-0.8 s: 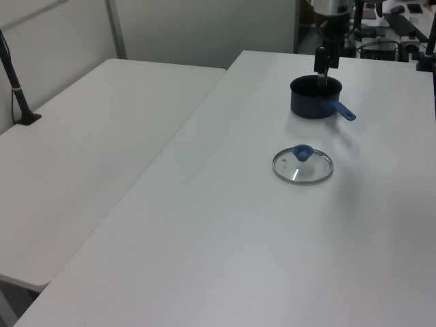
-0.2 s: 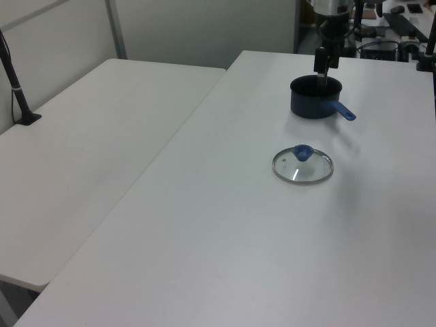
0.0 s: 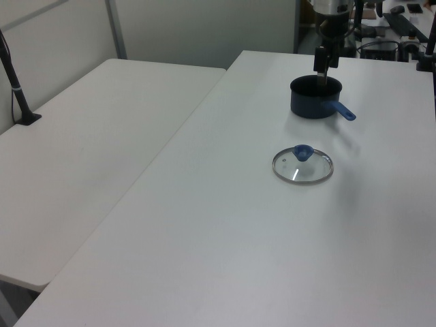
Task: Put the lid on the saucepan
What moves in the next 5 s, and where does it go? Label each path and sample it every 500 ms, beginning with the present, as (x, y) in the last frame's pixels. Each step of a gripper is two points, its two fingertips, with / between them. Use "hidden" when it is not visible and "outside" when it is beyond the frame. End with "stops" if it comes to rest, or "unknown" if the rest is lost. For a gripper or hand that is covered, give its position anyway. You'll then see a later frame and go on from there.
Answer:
gripper: (333, 69)/(322, 84) (341, 70)/(327, 86) (346, 82)/(325, 98) (345, 92)/(314, 103) (334, 123)/(301, 124) (322, 142)/(292, 135) (316, 159)/(287, 152) (315, 162)/(288, 155) (313, 161)/(289, 154) (309, 159)/(291, 153) (308, 157)/(290, 152)

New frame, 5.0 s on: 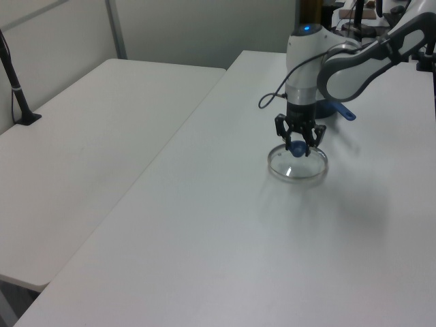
glass lid with blue knob: (298, 160) (281, 129) (276, 101) (288, 85) (307, 81) (315, 84) stops
gripper: (307, 157)/(290, 151) (291, 125)/(272, 120) (284, 100)/(264, 97) (298, 73)/(281, 76) (315, 73)/(303, 78) (321, 74)/(309, 80) (320, 77)/(307, 81) (319, 75)/(306, 79) (321, 75)/(305, 80) (321, 69)/(302, 75) (318, 58)/(299, 65)

